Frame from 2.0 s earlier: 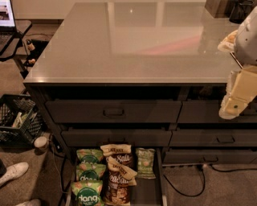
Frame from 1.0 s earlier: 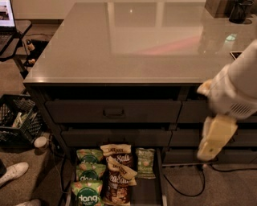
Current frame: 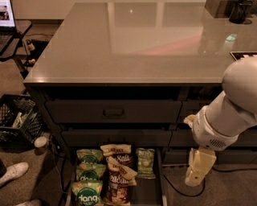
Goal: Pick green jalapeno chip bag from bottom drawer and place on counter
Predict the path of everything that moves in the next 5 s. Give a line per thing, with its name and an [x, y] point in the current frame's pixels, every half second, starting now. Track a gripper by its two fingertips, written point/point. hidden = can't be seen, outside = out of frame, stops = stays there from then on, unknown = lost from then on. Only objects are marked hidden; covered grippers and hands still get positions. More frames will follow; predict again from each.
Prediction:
robot gripper with yellow fingers: [190, 183]/[185, 121] [173, 190]/[174, 135] [159, 190]/[165, 144] [157, 190]/[163, 146] [156, 188]/[162, 148] [157, 187]/[163, 150] [155, 187]/[161, 152] [152, 185]/[157, 152] [149, 179]/[153, 150] [148, 179]/[152, 150] [145, 177]/[150, 148]

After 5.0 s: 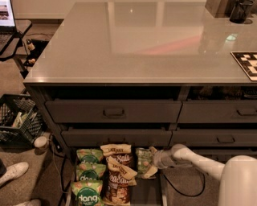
robot gripper with yellow fingers: [145, 177]/[150, 148] [143, 175]/[150, 148] [144, 175]/[150, 148] [146, 176]/[151, 150] [146, 177]/[152, 152] [146, 177]/[151, 154] [145, 173]/[147, 157] [146, 171]/[147, 157] [147, 170]/[148, 157] [147, 170]/[149, 158] [150, 169]/[151, 157]

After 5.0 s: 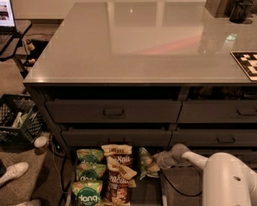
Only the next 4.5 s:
green jalapeno chip bag: [149, 164] [150, 165] [154, 166] [157, 168] [158, 171] [160, 177] [159, 185] [158, 186] [154, 186] [148, 186]
robot gripper with yellow fingers: [150, 169]/[151, 157] [152, 170]/[154, 159] [155, 172]/[158, 161] [157, 175]/[159, 166] [159, 177]/[161, 169] [161, 183]/[163, 175] [160, 194]/[162, 185] [158, 194]/[161, 185] [155, 194]/[157, 185] [150, 196]/[152, 186]

